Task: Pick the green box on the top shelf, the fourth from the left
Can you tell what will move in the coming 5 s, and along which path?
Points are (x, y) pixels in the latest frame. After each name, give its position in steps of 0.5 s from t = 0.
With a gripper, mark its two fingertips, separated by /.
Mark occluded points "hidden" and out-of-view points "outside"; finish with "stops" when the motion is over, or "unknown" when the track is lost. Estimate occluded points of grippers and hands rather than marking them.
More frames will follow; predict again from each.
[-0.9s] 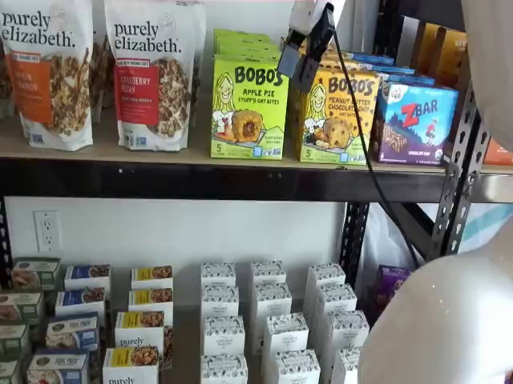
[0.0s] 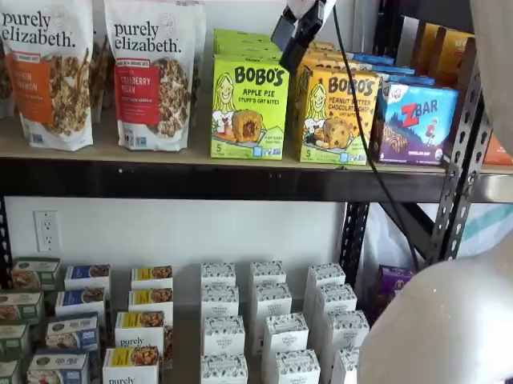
black two-finger gripper: (287, 68)/(277, 46) (282, 66)/(275, 40) (280, 68)/(273, 41) (281, 74)/(271, 49) (281, 79)/(271, 55) (281, 88)/(272, 62) (280, 94)/(272, 68) (276, 97)/(273, 70) (275, 97)/(273, 72) stops

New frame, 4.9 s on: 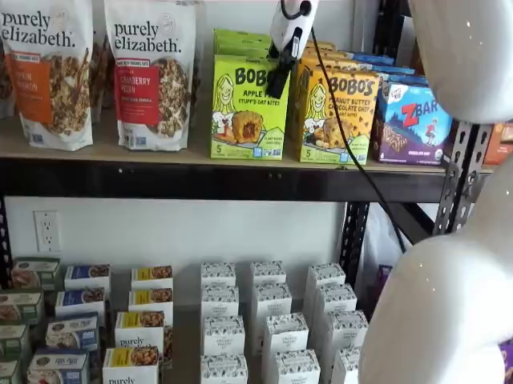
green Bobo's apple pie box: (249, 107) (249, 107) (249, 107) (250, 104) (251, 103) (254, 104) (262, 104) (271, 105) (281, 105) (291, 105) (301, 105)
black two-finger gripper: (273, 96)/(273, 74) (272, 96)/(272, 75) (271, 96)/(272, 75) (272, 93)/(273, 72) (273, 91)/(273, 70) (275, 88)/(275, 67) (280, 82)/(279, 61) (287, 75)/(284, 55) (296, 73)/(293, 52) (307, 72)/(303, 51) (317, 70)/(313, 50)

